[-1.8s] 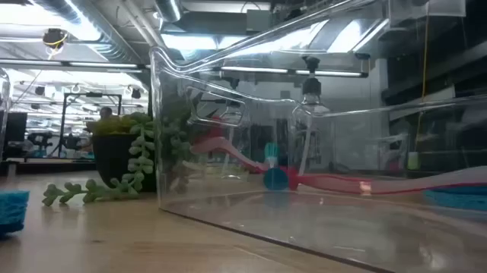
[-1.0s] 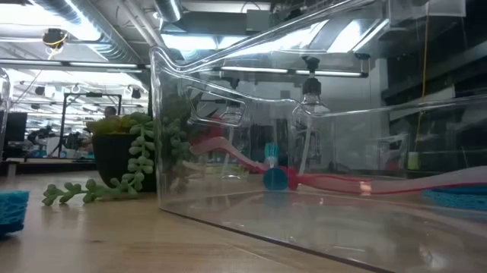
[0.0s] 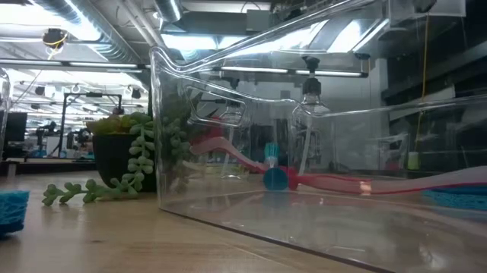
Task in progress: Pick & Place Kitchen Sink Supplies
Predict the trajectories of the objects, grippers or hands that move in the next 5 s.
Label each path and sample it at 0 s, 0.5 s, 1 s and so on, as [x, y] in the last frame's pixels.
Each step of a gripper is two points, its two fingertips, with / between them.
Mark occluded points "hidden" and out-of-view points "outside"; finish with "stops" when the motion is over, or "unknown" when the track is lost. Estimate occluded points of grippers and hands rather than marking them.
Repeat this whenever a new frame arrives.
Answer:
robot's right gripper: outside outside outside outside outside [363, 22]/[359, 28] [439, 74]/[431, 90] outside [485, 115]/[447, 128] [477, 176]/[441, 174] [470, 183]/[448, 180]

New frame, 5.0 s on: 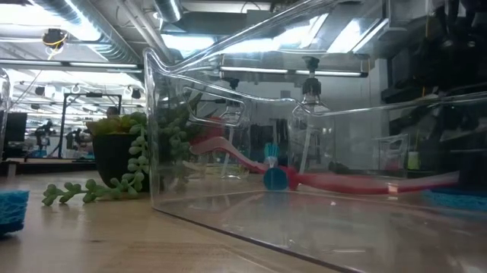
red and white dish brush: [392, 183] [393, 125] [394, 67] [394, 20] hidden [383, 4] [373, 26] [357, 64] [346, 97] [342, 122] [342, 132]
clear plastic bin: [328, 138] [324, 137] [320, 137] stops
robot's right gripper: [470, 183]/[448, 180] [467, 162]/[457, 162] [437, 87]/[430, 92] outside outside outside [348, 16]/[350, 16] [346, 72]/[348, 71] [348, 104]/[348, 102] [338, 127]/[341, 126] [346, 136]/[350, 134]

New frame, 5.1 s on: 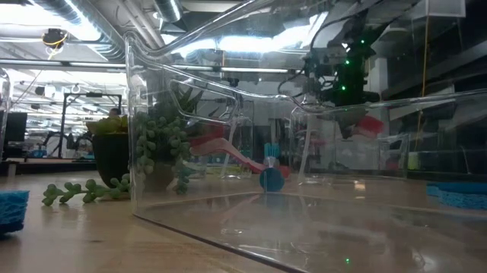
red and white dish brush: [342, 133] [345, 137] [350, 149] [355, 159] stops
robot's right gripper: [348, 136]/[352, 134] [348, 140]/[352, 139] [347, 142]/[350, 141] [334, 129]/[337, 129] [330, 74]/[334, 77] [326, 23]/[328, 29] [326, 16]/[327, 25] outside outside outside outside

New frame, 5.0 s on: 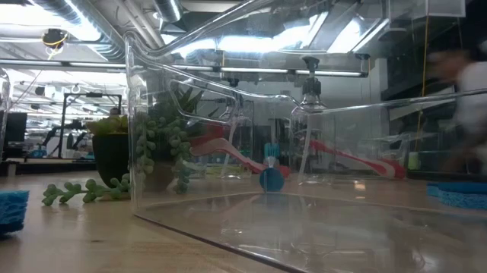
blue sponge: [461, 195] [461, 195] [461, 195] [461, 195] [461, 194] [463, 192] [460, 181] [448, 136] [387, 35] hidden hidden

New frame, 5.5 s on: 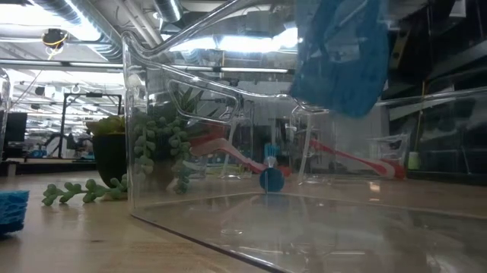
blue sponge: [341, 52] [324, 78] [308, 105] [292, 123] [295, 137] [347, 188] [355, 210] stops
robot's right gripper: outside [336, 29]/[336, 34] [322, 50]/[321, 59] [311, 51]/[310, 68] [294, 47]/[295, 86] outside/[271, 14] outside outside outside outside outside

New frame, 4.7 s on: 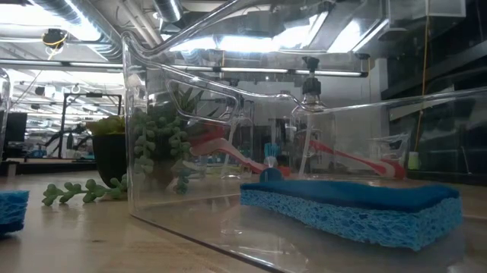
robot's right gripper: outside outside outside outside outside outside outside outside outside outside [339, 12]/[339, 13]

